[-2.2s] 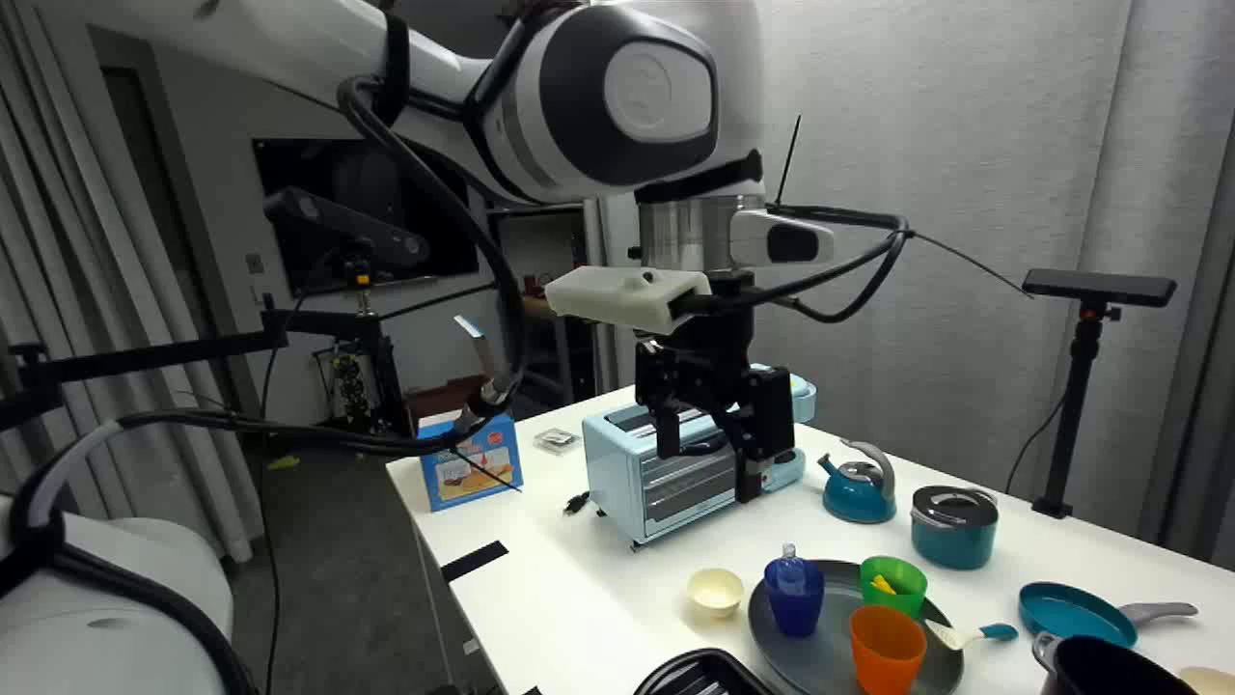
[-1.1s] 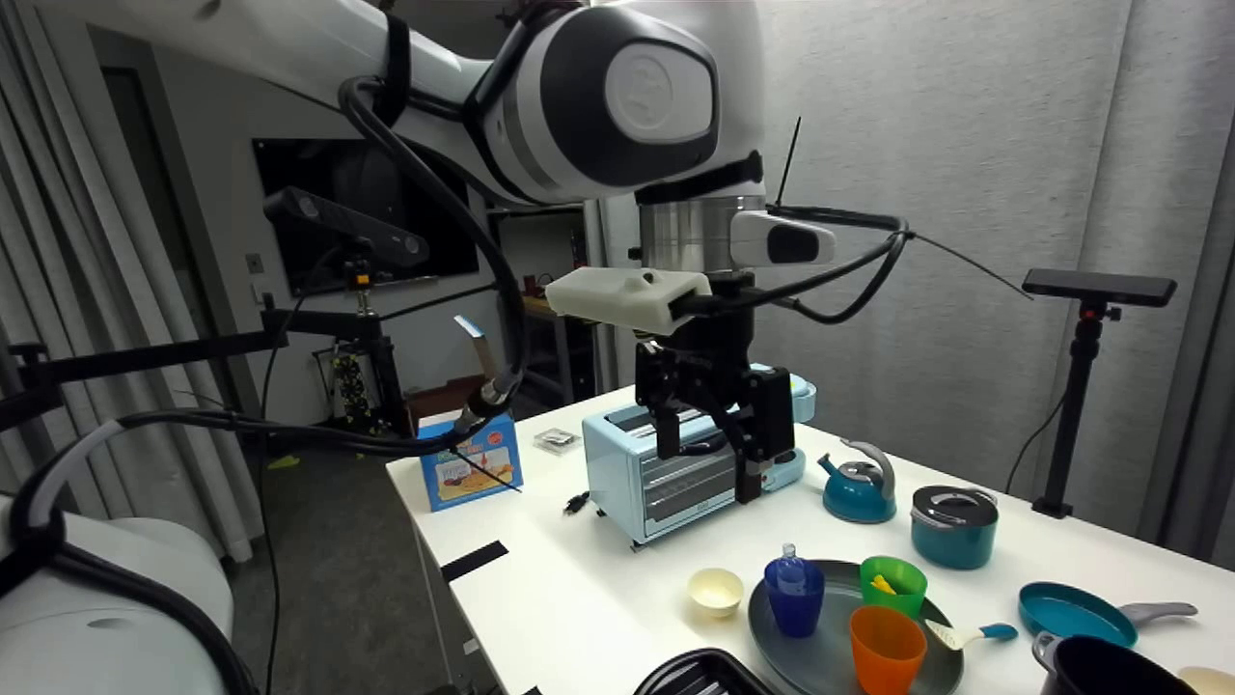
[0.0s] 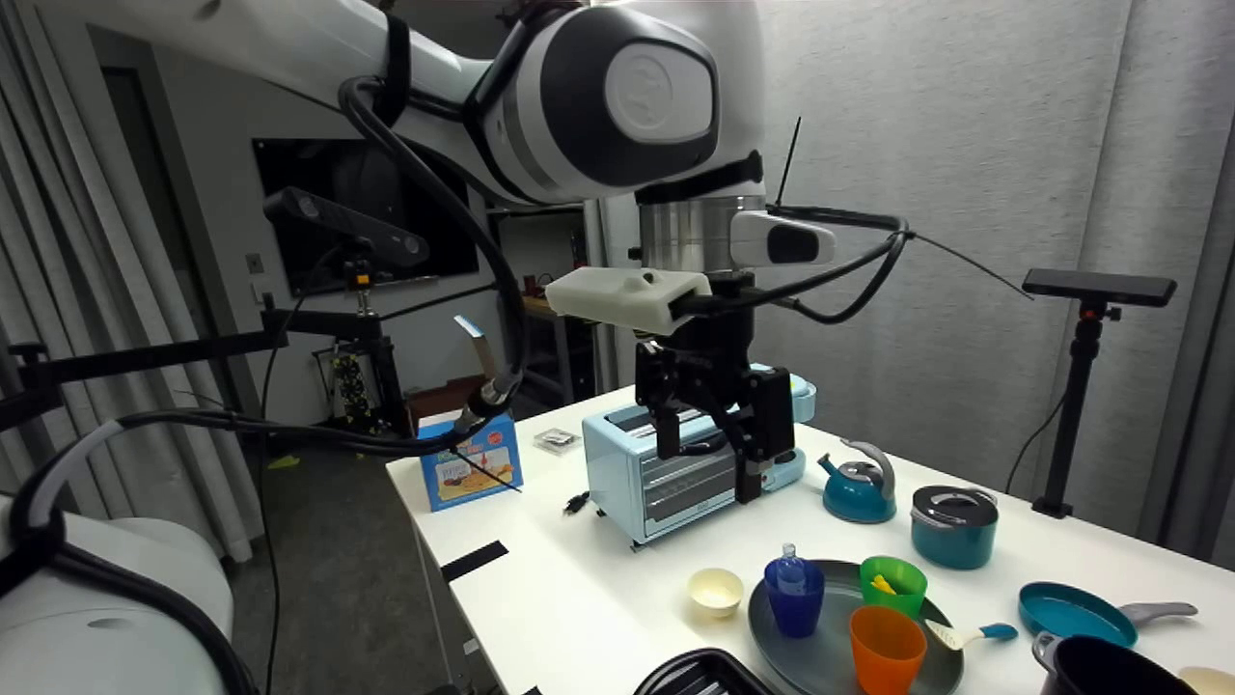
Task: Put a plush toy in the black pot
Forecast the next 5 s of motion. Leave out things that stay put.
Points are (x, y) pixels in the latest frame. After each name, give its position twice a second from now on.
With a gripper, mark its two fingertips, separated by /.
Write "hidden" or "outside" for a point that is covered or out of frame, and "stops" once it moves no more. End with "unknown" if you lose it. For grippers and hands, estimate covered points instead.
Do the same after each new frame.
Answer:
gripper: (750, 496)/(676, 459) (750, 496)/(676, 459) (750, 496)/(676, 459) (770, 515)/(692, 475) (874, 586)/(780, 526) (964, 618)/(864, 550) (979, 618)/(879, 551) (987, 645)/(889, 572) (1025, 693)/(935, 609) outside/(968, 637) outside/(1016, 666)

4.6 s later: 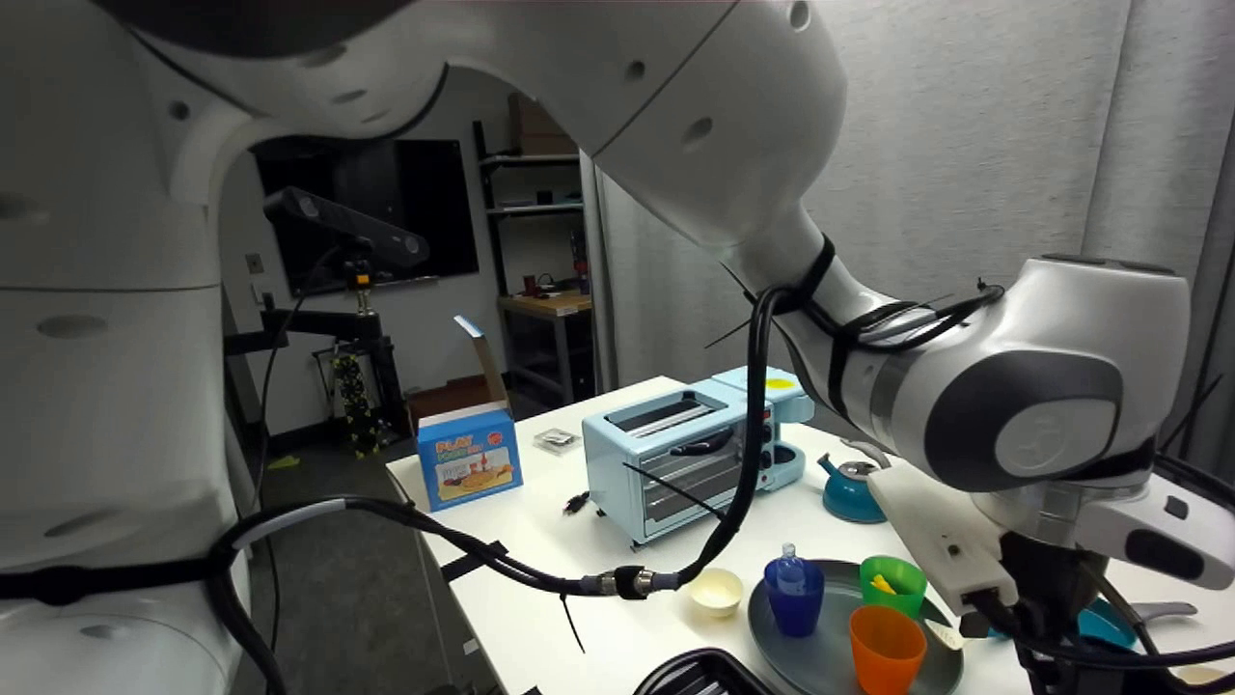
gripper: outside/(977, 642) outside/(1021, 672) outside/(1037, 693) outside outside outside outside outside outside outside outside

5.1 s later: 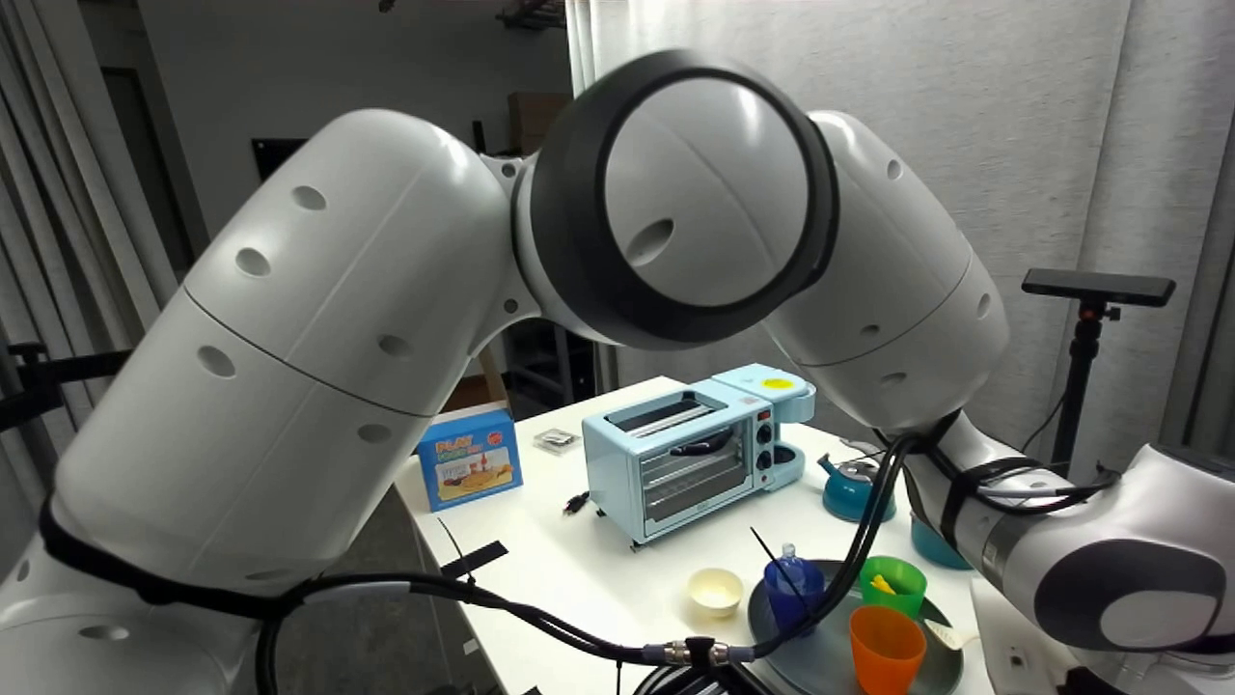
green plush toy: hidden hidden hidden hidden hidden (1194, 685) (1182, 673) (1167, 658) (1151, 652) (1136, 660) (1120, 668)
gripper: outside outside outside outside outside outside outside outside/(1206, 689) (1198, 653)/(1145, 631) (1200, 686)/(1146, 662) outside/(1131, 677)

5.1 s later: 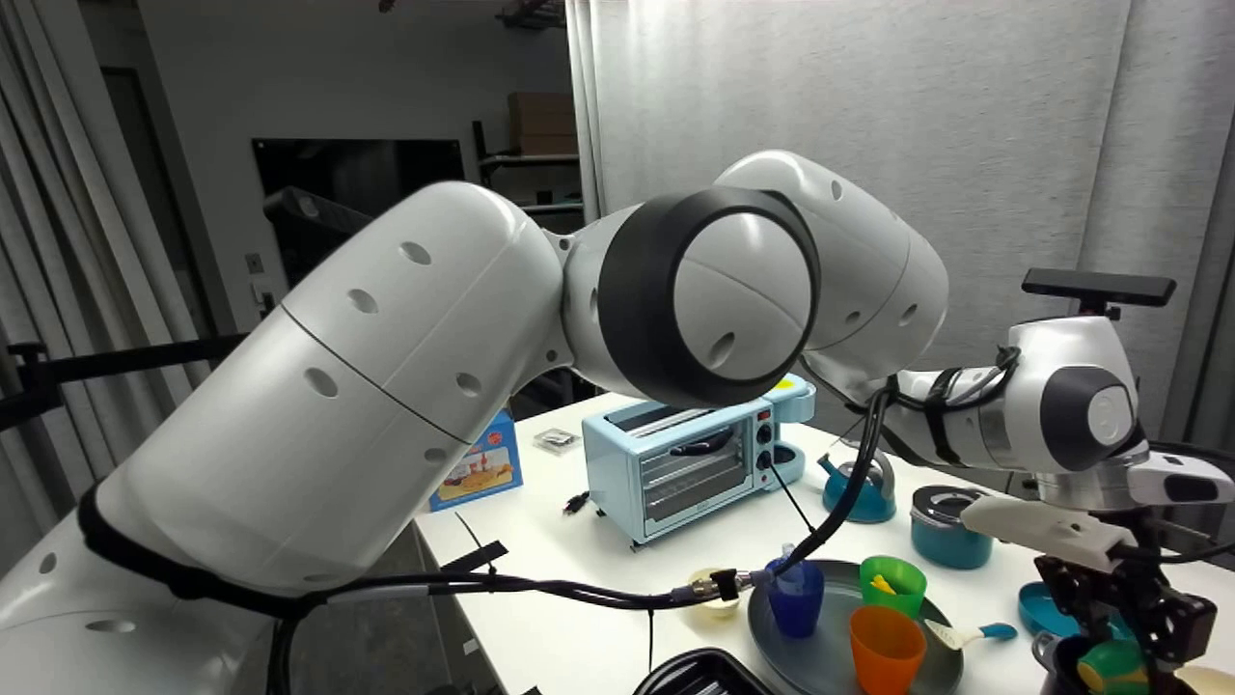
green plush toy: (1115, 670) (1103, 692) hidden hidden hidden hidden hidden hidden hidden hidden hidden
gripper: (1169, 693)/(1118, 669) (1168, 681)/(1086, 645) outside/(1116, 661) outside/(1127, 655) outside/(1101, 681) outside outside outside outside outside outside

